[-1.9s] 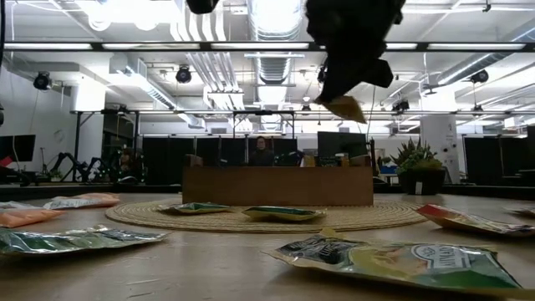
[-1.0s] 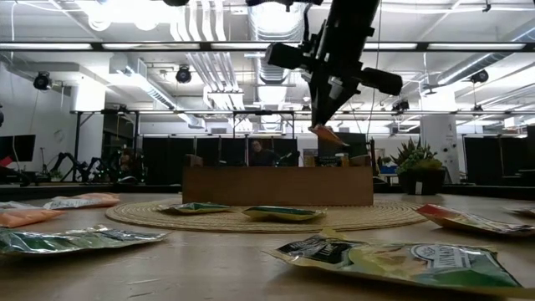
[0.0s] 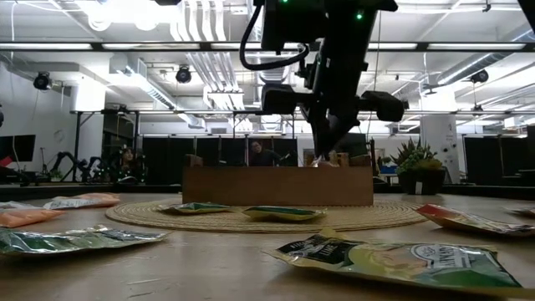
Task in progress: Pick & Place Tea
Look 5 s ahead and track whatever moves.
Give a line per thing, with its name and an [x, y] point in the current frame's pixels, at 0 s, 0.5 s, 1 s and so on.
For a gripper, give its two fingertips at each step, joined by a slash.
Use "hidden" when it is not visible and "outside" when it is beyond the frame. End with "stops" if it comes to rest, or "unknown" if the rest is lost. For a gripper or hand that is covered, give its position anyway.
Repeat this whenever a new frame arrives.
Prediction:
robot's right gripper: [319, 157]/[319, 157] [322, 153]/[322, 153] [320, 153]/[325, 153] [311, 143]/[331, 145] [313, 114]/[332, 115] [365, 35]/[370, 48] [446, 50]/[470, 57] [506, 77]/outside outside outside [523, 212]/outside

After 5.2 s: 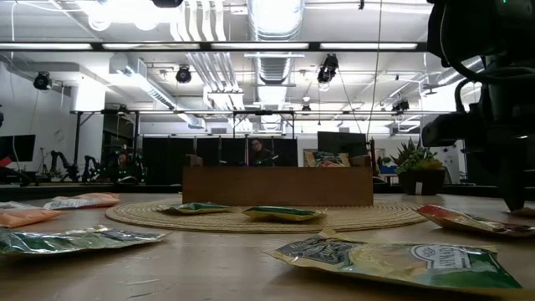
red and gold tea packet: [527, 212] [496, 185] [463, 155] [425, 126] [358, 106] [326, 129] [323, 138] [330, 147] [332, 152] [330, 155] [325, 156]
robot's right gripper: [521, 219]/outside outside [511, 206]/[511, 206] [402, 123]/[402, 123] [343, 104]/[343, 104] [309, 123]/[309, 123] [311, 129]/[311, 129] [320, 138]/[320, 138] [321, 139]/[321, 139] [317, 141]/[324, 138] [315, 141]/[325, 138]

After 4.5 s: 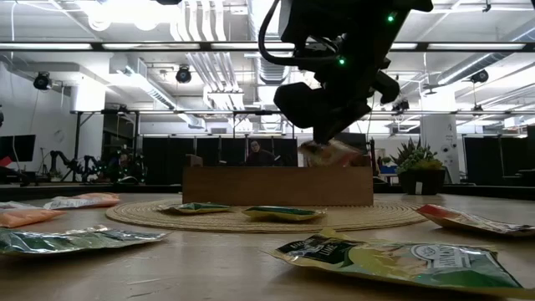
red and gold tea packet: [330, 155] [325, 156] [321, 157] [321, 157] [321, 157] [321, 157] [321, 157] [319, 137] [318, 117] [322, 118] [327, 134]
robot's right gripper: [317, 141]/[325, 138] [315, 140]/[324, 137] [313, 98]/[319, 100] [308, 72]/[312, 81] [307, 113]/[308, 124] [309, 136]/[308, 145] [309, 144]/[309, 145] [308, 118]/[308, 118] [312, 95]/[312, 95] [322, 98]/[322, 98] [330, 119]/[330, 119]

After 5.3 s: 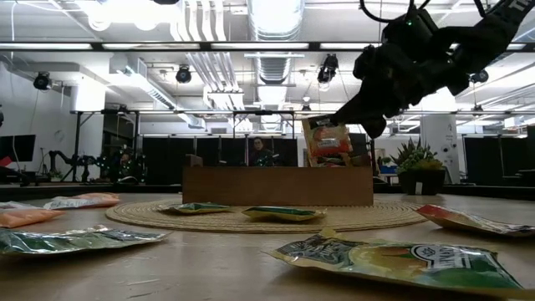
red and gold tea packet: [327, 135] [329, 139] [330, 142] [330, 147] [328, 153] [326, 159] [327, 163] [327, 165] stops
robot's right gripper: [331, 120]/[331, 120] [337, 129]/[337, 129] [336, 128]/[336, 128] [335, 129]/[335, 129] [335, 132]/[335, 132] [329, 147]/[329, 147] [330, 148]/[330, 148] [330, 146]/[330, 149] [324, 104]/[323, 113] [331, 103]/[331, 103] [332, 115]/[332, 115]

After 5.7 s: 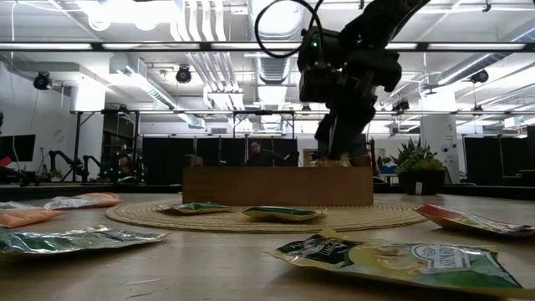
green tea packet: [195, 208] [194, 208] [192, 208] [191, 208] [191, 207] [197, 207] [206, 207] stops
green and gold tea packet: [284, 213] [283, 213] [281, 213] [279, 213] [279, 212] [287, 211] [299, 210] stops
robot's right gripper: [331, 156]/[331, 156] [333, 172]/[333, 172] [327, 170]/[327, 170] [322, 165]/[322, 165] [320, 171]/[320, 171] [320, 182]/[320, 182] [319, 183]/[319, 183] [323, 164]/[323, 164] [362, 83]/[362, 83] [428, 42]/[427, 44] outside

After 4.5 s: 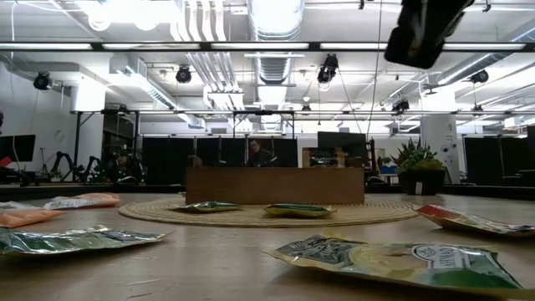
robot's right gripper: [428, 42]/[427, 44] outside outside outside outside outside outside outside outside outside [446, 108]/[446, 108]

